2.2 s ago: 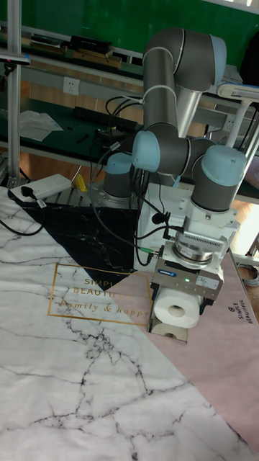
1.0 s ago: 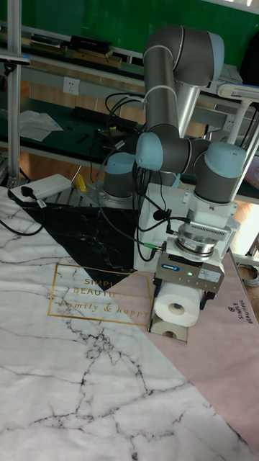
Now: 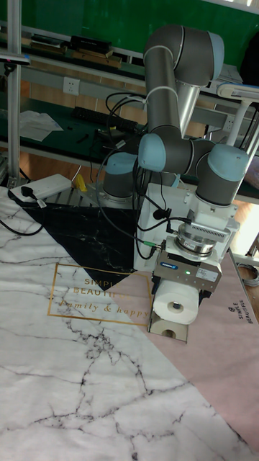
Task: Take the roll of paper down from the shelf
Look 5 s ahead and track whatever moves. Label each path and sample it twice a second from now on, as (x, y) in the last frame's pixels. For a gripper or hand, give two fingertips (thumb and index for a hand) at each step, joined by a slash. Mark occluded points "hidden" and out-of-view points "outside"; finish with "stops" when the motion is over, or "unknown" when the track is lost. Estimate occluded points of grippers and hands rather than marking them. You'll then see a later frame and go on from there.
robot gripper: (153, 294)/(199, 307) (153, 292)/(198, 306) (154, 291)/(199, 305) (155, 290)/(200, 304) (156, 288)/(201, 302) (158, 286)/(204, 299) (161, 283)/(208, 296) (168, 281)/(217, 291) (171, 280)/(219, 289) (172, 279)/(219, 288) (172, 278)/(219, 287)

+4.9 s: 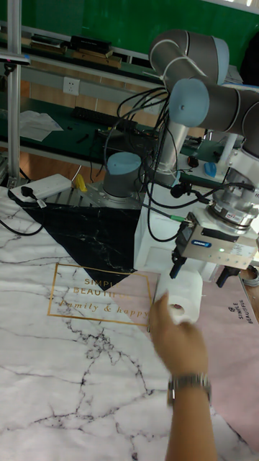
robot gripper: (172, 278)/(219, 287) (170, 275)/(207, 283) (166, 272)/(192, 277) (170, 270)/(186, 274) (186, 271)/(194, 273) (188, 272)/(205, 274) (183, 272)/(215, 277) (180, 270)/(219, 278) (177, 269)/(217, 279) (174, 269)/(210, 280) (172, 269)/(205, 280)
human hand: (183, 323)/(166, 291) (182, 323)/(160, 290) (181, 323)/(153, 289) (180, 322)/(149, 289) outside outside outside outside outside outside outside

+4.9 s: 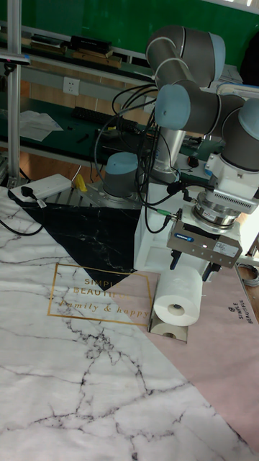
robot gripper: (172, 269)/(205, 281) (173, 269)/(205, 279) (174, 269)/(205, 277) (171, 269)/(207, 279) (169, 268)/(209, 280) (169, 268)/(209, 280) (170, 268)/(210, 280) (170, 269)/(210, 281) (165, 274)/(210, 288) (162, 278)/(209, 292) (158, 282)/(205, 296)

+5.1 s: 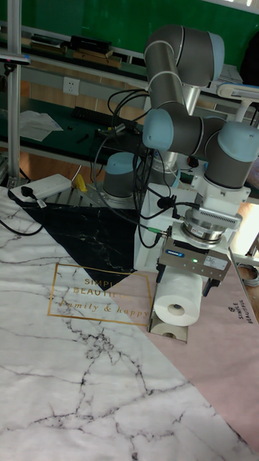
white toilet paper roll: (178, 295) (178, 295) (178, 295) (178, 295) (179, 296) (179, 297) (179, 298) (179, 298) (178, 300) (178, 301) (177, 302)
robot gripper: (158, 282)/(205, 296) (158, 283)/(204, 295) (159, 284)/(205, 296) (159, 285)/(205, 297) (159, 288)/(203, 300) (159, 291)/(202, 303) (158, 293)/(201, 305) (156, 296)/(201, 308) (155, 299)/(201, 311) (154, 302)/(200, 314) (153, 304)/(200, 317)

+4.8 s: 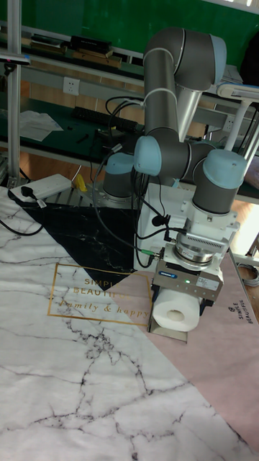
white toilet paper roll: (177, 302) (177, 303) (176, 305) (176, 305) (175, 303) (175, 303) (176, 304) (176, 306) (177, 309) (178, 313) (180, 317)
robot gripper: (153, 303)/(200, 316) (152, 305)/(199, 318) (151, 306)/(198, 319) (151, 305)/(197, 320) (151, 303)/(197, 319) (151, 302)/(196, 318) (151, 303)/(197, 318) (151, 306)/(199, 320) (151, 308)/(200, 322) (152, 312)/(201, 326) (153, 316)/(203, 330)

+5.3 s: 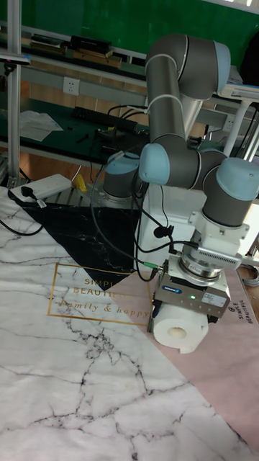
white toilet paper roll: (181, 320) (180, 323) (179, 326) (175, 324) (172, 322) (170, 321) (170, 321) (169, 320) (168, 320) (168, 320) (167, 317)
robot gripper: (154, 318)/(204, 332) (155, 326)/(204, 338) (155, 333)/(205, 345) (154, 327)/(203, 339) (152, 321)/(201, 333) (151, 316)/(200, 328) (150, 309)/(200, 323) (149, 307)/(199, 323) (148, 307)/(197, 323) (148, 307)/(195, 324) (148, 306)/(194, 323)

